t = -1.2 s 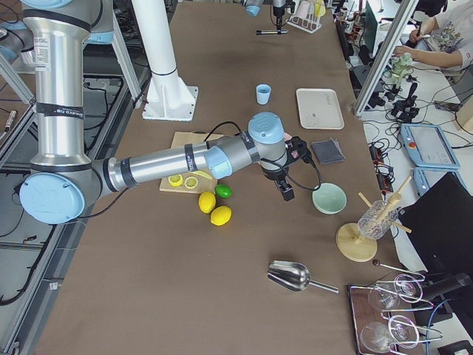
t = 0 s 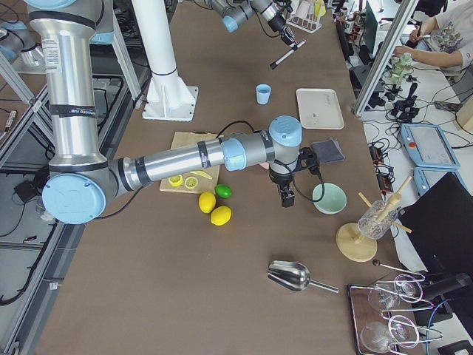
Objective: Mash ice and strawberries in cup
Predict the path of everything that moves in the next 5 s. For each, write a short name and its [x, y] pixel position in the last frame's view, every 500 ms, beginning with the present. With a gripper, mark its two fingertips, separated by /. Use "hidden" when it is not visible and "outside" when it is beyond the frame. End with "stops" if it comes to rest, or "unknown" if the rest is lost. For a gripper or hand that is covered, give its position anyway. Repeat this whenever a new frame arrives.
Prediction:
metal muddler with black tip: [288, 54] [285, 56] [282, 58] [279, 61] [273, 69] [272, 72] [273, 72] [273, 72] [273, 75] [273, 78] [292, 57]
robot's left gripper: [296, 49]/[296, 51] [300, 40]/[299, 42] [289, 49]/[288, 52] [285, 55]/[284, 57] [279, 62]/[278, 65] [276, 69]/[275, 71] [279, 62]/[278, 64] [280, 63]/[279, 66] [279, 66]/[277, 69] [279, 70]/[278, 72] [299, 52]/[298, 54]
robot's right gripper: [275, 183]/[285, 205] [279, 191]/[286, 213] [279, 195]/[286, 217] [281, 198]/[287, 220] [281, 200]/[287, 222] [279, 200]/[285, 222] [277, 200]/[284, 222] [278, 201]/[284, 223] stops

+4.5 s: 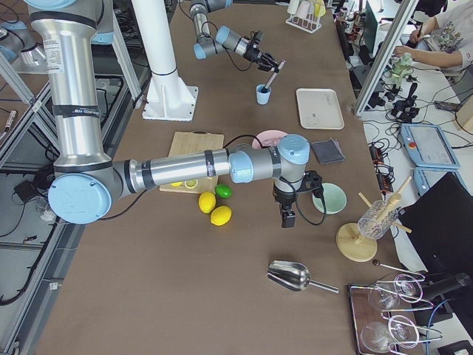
metal muddler with black tip: [273, 78] [292, 57] [287, 43] [280, 30] [274, 24] [269, 25] [267, 28] [267, 33] stops
robot's left gripper: [279, 70]/[278, 72] [299, 52]/[298, 54] [310, 32]/[310, 34] [295, 23]/[295, 24] [277, 23]/[277, 24] [274, 25]/[274, 27] [276, 21]/[276, 27] [284, 7]/[285, 12] outside outside outside
robot's right gripper: [278, 204]/[285, 226] [280, 204]/[286, 225] [283, 201]/[290, 223] [286, 199]/[292, 222] [289, 193]/[295, 217] [290, 195]/[299, 218] [290, 200]/[299, 222] [289, 197]/[296, 219] [285, 200]/[291, 222] [286, 199]/[292, 221] [301, 185]/[307, 208]

